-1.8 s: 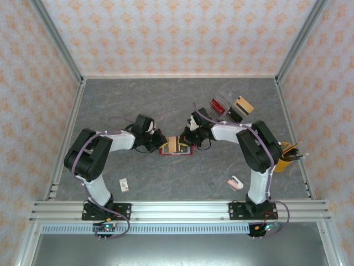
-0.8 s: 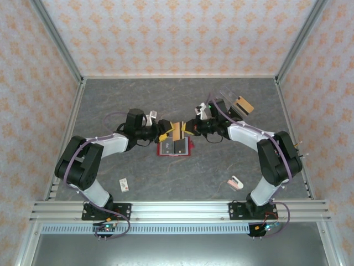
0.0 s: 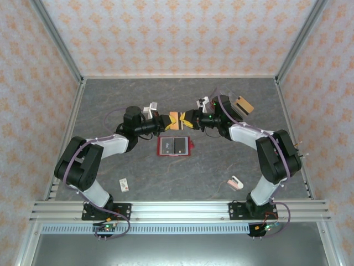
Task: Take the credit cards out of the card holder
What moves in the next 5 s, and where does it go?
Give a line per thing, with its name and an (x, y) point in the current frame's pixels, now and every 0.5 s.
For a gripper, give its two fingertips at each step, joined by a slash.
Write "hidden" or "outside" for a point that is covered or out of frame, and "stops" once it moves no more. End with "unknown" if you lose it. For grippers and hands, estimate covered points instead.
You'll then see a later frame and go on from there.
gold card with black stripe: (176, 121) (176, 120) (204, 101) (241, 100) (244, 102) (245, 103) (246, 104) hidden hidden (246, 104) (246, 104)
robot's left gripper: (175, 121)/(175, 121) (175, 122)/(175, 121) (152, 135)/(162, 128) (125, 133)/(144, 127) (124, 134)/(144, 129) (125, 135)/(145, 131) (126, 135)/(146, 130) (130, 136)/(149, 130) (151, 140)/(165, 135) (161, 142)/(170, 137) (165, 141)/(171, 138)
robot's right gripper: (180, 119)/(181, 121) (178, 119)/(178, 119) (205, 99)/(205, 99) (240, 94)/(240, 94) (246, 98)/(246, 98) (245, 103)/(245, 103) (243, 103)/(246, 101) (236, 93)/(244, 92) (202, 116)/(210, 118) (182, 142)/(188, 143) (184, 146)/(187, 146)

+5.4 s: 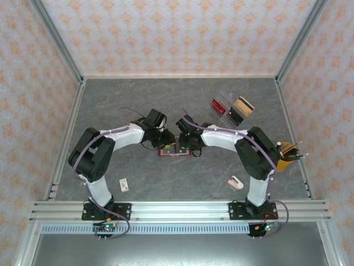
black card: (181, 146) (180, 145) (180, 145) (180, 144) (179, 143) (172, 141) (163, 136) (163, 122) (164, 114) (167, 115) (204, 104)
robot's left gripper: (171, 145)/(174, 143) (173, 145)/(176, 143) (173, 145)/(176, 143) (175, 143)/(178, 141) (176, 141)/(177, 140) (173, 139)/(173, 139) (160, 134)/(160, 134) (159, 122)/(159, 121) (160, 114)/(160, 114) (157, 117)/(158, 115) (122, 126)/(139, 119)
robot's right gripper: (184, 145)/(187, 146) (185, 145)/(187, 145) (184, 144)/(186, 145) (184, 144)/(186, 144) (184, 144)/(186, 144) (184, 144)/(186, 144) (180, 142)/(184, 143) (168, 121)/(176, 125) (165, 111)/(169, 115) (168, 114)/(168, 114) (212, 98)/(213, 98)

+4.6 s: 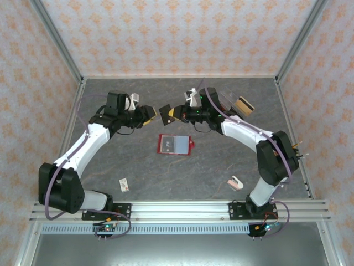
black card: (167, 115) (214, 101) (233, 107) (236, 112) (236, 114) stops
robot's left gripper: (152, 118)/(156, 114) (117, 127)/(137, 121) (112, 128)/(132, 122) (113, 129)/(134, 123) (115, 130)/(135, 124) (116, 130)/(136, 125) (120, 131)/(139, 125) (135, 140)/(152, 133) (143, 142)/(159, 134) (140, 143)/(156, 135) (143, 143)/(157, 135)
robot's right gripper: (170, 114)/(171, 114) (219, 98)/(219, 98) (238, 109)/(238, 109) (238, 111)/(238, 111) (236, 113)/(237, 113) (235, 114)/(237, 113) (234, 101)/(239, 100) (199, 123)/(205, 124) (175, 141)/(181, 142) stops

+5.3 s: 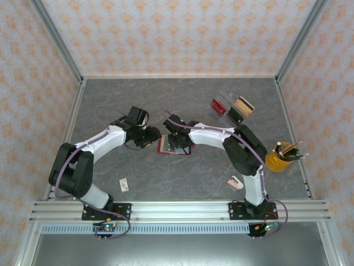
black VIP card: (169, 144) (169, 144) (169, 144) (170, 144) (169, 143) (173, 142) (176, 143) stops
robot's left gripper: (152, 143)/(160, 138) (161, 144)/(165, 142) (162, 145)/(166, 143) (166, 144)/(168, 144) (165, 142)/(166, 141) (171, 141)/(175, 139) (172, 140)/(176, 138) (166, 138)/(171, 136) (168, 143)/(171, 141) (170, 142)/(173, 140) (171, 143)/(174, 142)
robot's right gripper: (174, 144)/(179, 143) (175, 144)/(178, 143) (175, 144)/(178, 143) (175, 144)/(178, 143) (177, 136)/(183, 136) (189, 128)/(198, 130) (190, 126)/(199, 127) (180, 131)/(184, 131) (179, 137)/(183, 137) stops

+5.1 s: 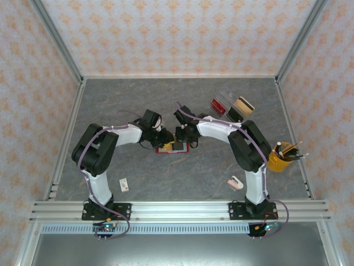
black VIP card: (178, 143) (178, 142) (178, 142) (175, 141) (165, 136) (167, 122) (174, 119) (178, 122) (206, 117) (233, 111) (236, 112)
robot's left gripper: (171, 143)/(174, 142) (173, 143)/(174, 141) (173, 142)/(173, 141) (170, 141)/(170, 141) (160, 136)/(160, 136) (163, 123)/(163, 123) (170, 120)/(170, 119) (163, 128)/(168, 123) (139, 136)/(155, 128) (136, 135)/(153, 128) (140, 137)/(156, 129)
robot's right gripper: (180, 140)/(183, 140) (179, 140)/(183, 140) (180, 140)/(183, 140) (179, 139)/(183, 140) (178, 139)/(183, 139) (178, 117)/(183, 122) (175, 117)/(178, 120) (180, 120)/(180, 120) (212, 109)/(212, 108) (233, 110)/(233, 109) (237, 111)/(237, 111)

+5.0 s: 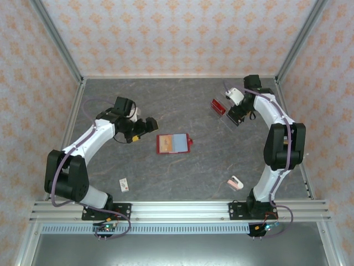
robot's left gripper: (141, 137)/(156, 129) (143, 142)/(158, 132) (144, 141)/(159, 132) (148, 143)/(163, 135) (150, 145)/(165, 136) (144, 142)/(159, 132) (146, 140)/(158, 133) (156, 139)/(160, 136) (158, 144)/(159, 144) stops
robot's right gripper: (237, 112)/(237, 112) (236, 112)/(236, 111) (235, 112)/(237, 110) (229, 107)/(235, 105) (195, 128)/(201, 127) (172, 137)/(178, 138) (168, 141)/(173, 142) (168, 142)/(172, 143) stops

